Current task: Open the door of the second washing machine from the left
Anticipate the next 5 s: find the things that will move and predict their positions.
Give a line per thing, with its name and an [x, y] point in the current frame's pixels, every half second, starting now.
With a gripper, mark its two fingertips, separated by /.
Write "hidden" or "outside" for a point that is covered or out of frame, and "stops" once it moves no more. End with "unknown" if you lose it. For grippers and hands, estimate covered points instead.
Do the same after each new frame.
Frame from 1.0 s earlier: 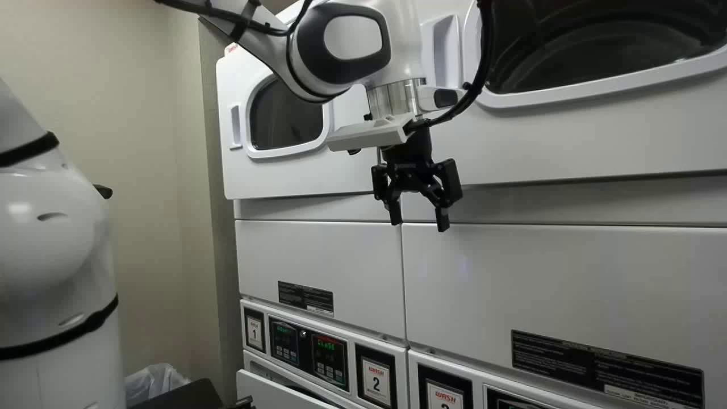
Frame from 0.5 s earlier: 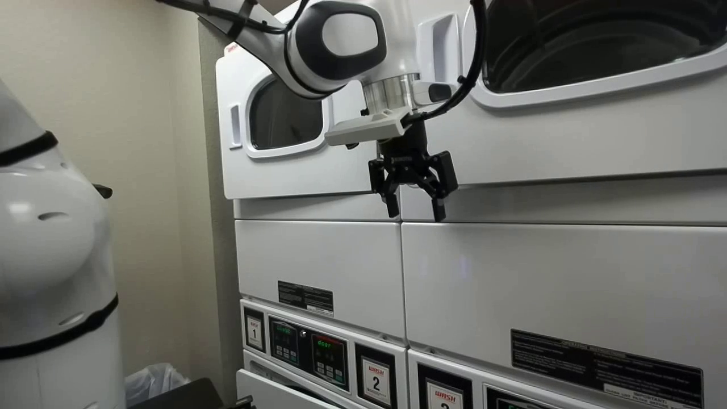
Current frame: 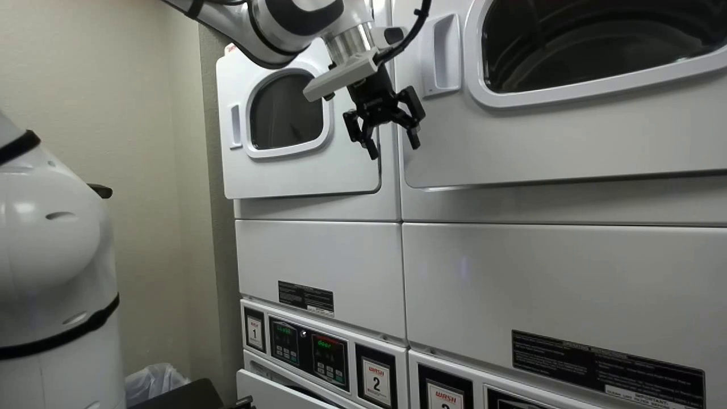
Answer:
white washing machine door with window: [570, 73] [570, 73] [570, 73] [570, 73] [573, 73] [573, 71] [572, 68] [570, 64] [568, 59] [567, 28] [644, 22]
gripper: [416, 148]/[378, 158] [377, 118]/[342, 130] [377, 114]/[344, 131] [386, 114]/[356, 136] [406, 102]/[379, 133] [407, 96]/[383, 131] [406, 68]/[387, 112] [405, 64]/[389, 111] [405, 56]/[391, 107] outside outside

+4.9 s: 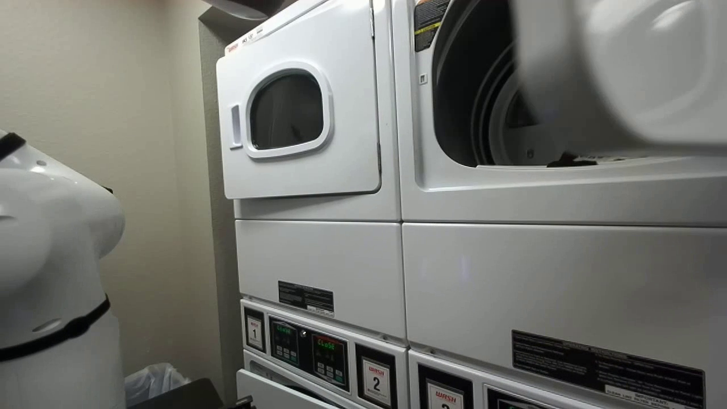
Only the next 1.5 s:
white washing machine door with window: [634, 23] [713, 17] stops
gripper: outside outside/[489, 38] [547, 6]/[503, 57] [546, 34]/[501, 70]

